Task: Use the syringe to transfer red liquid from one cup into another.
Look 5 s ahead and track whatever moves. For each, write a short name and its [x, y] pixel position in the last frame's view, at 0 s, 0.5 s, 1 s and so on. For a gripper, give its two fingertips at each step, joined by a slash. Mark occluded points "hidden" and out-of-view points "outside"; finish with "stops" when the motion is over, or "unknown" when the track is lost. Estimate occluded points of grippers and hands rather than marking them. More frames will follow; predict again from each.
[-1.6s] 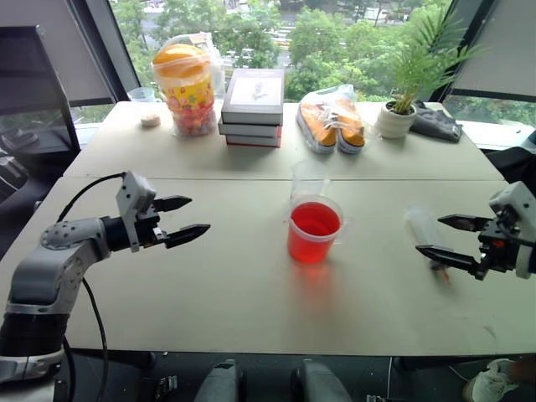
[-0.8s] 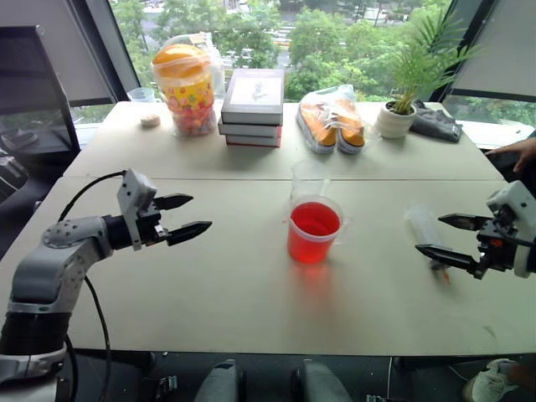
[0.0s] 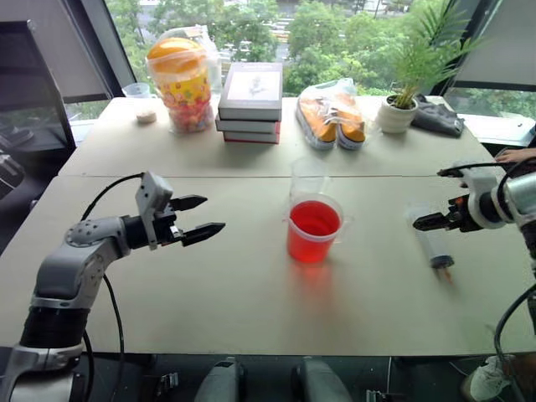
large clear plastic syringe: [428, 240] [426, 226] [422, 188] [398, 98] [328, 158] [311, 174] [314, 180] [318, 178] [322, 176] stops
left gripper: [209, 199]/[226, 224] [208, 198]/[227, 224] [211, 193]/[230, 218] [231, 172]/[247, 198] [261, 154]/[271, 183] [296, 133]/[303, 164] [317, 127]/[323, 153] [322, 128]/[328, 145] [327, 128]/[332, 137] [330, 125]/[335, 132] [330, 123]/[336, 131]
right gripper: [412, 225]/[417, 221] [405, 213]/[411, 209] [399, 174]/[411, 171] [382, 77]/[416, 70] [310, 148]/[338, 135] [293, 167]/[319, 154] [295, 171]/[322, 158] [299, 170]/[326, 157] [302, 169]/[331, 157] [305, 166]/[333, 154] [305, 164]/[333, 153]

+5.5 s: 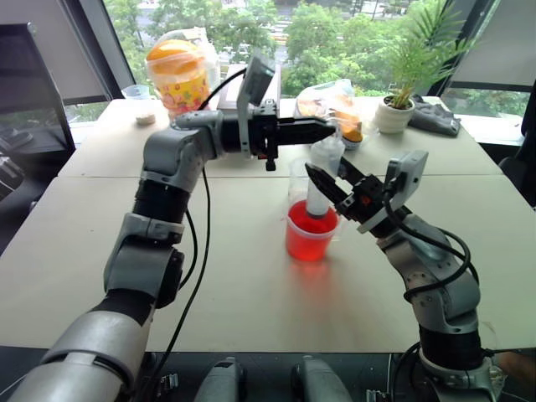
large clear plastic syringe: [323, 172] [323, 172] [324, 171] [324, 169] [321, 165] [319, 160] [332, 122] [332, 97] [315, 115] [309, 118] [307, 118]
left gripper: [331, 122]/[337, 130] [332, 122]/[337, 130] [333, 120]/[338, 128] [333, 113]/[339, 121] [327, 102]/[333, 113] [303, 100]/[315, 124] [274, 95]/[285, 116] [267, 97]/[280, 115] [279, 82]/[293, 100] [303, 55]/[319, 68] [307, 61]/[313, 64]
right gripper: [305, 163]/[333, 152] [305, 163]/[333, 152] [306, 163]/[334, 152] [305, 167]/[333, 155] [300, 166]/[328, 154] [299, 158]/[328, 146] [310, 121]/[342, 110] [313, 93]/[342, 85] [298, 113]/[321, 105] [293, 116]/[316, 108] [291, 118]/[315, 109]

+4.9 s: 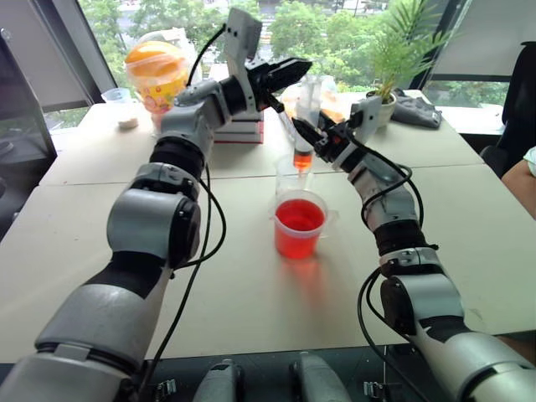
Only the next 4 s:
large clear plastic syringe: [307, 118] [307, 119] [303, 122] [298, 125] [294, 128] [290, 121] [306, 104] [362, 123] [401, 182]
left gripper: [307, 60]/[313, 64] [306, 62]/[312, 65] [300, 67]/[306, 71] [293, 75]/[299, 79] [286, 83]/[292, 87] [272, 75]/[290, 90] [244, 87]/[266, 105] [231, 135]/[252, 155] [234, 151]/[255, 172]
right gripper: [291, 118]/[315, 109] [291, 118]/[314, 109] [287, 119]/[311, 109] [283, 119]/[306, 109] [279, 119]/[301, 108] [275, 110]/[298, 100] [291, 89]/[316, 81] [346, 108]/[365, 102] [382, 173]/[389, 168]

